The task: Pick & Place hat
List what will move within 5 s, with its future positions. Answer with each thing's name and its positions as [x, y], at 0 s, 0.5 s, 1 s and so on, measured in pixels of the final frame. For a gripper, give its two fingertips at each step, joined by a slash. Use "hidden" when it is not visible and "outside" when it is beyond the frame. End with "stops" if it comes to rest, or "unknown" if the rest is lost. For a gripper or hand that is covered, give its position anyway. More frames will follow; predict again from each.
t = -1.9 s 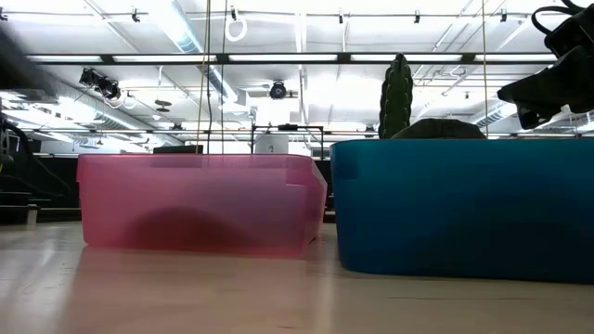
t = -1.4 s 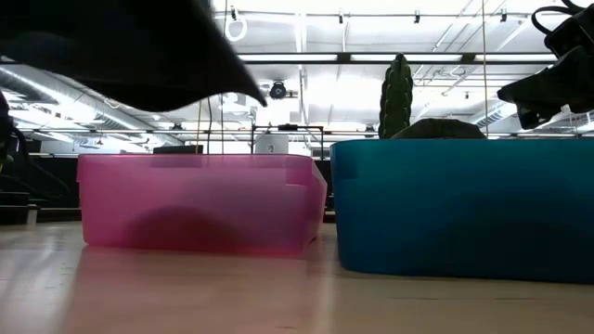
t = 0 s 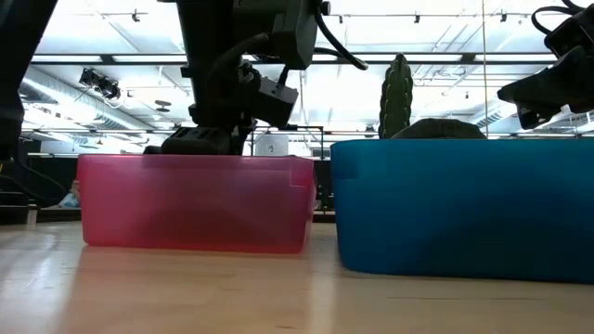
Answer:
robot's left gripper: [234, 174]/[233, 178] [237, 147]/[228, 160] [218, 101]/[216, 109] [223, 2]/[217, 0] outside [200, 20]/outside [168, 46]/[137, 20] [168, 35]/[138, 8] [160, 24]/[133, 1] [153, 31]/[128, 10] [155, 51]/[132, 34]

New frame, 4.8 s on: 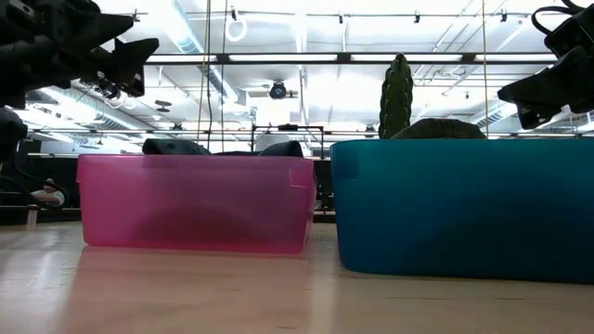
robot's left gripper: [155, 40]/[131, 22] [161, 61]/[142, 46] [165, 92]/[151, 82] [167, 91]/[153, 80] stops

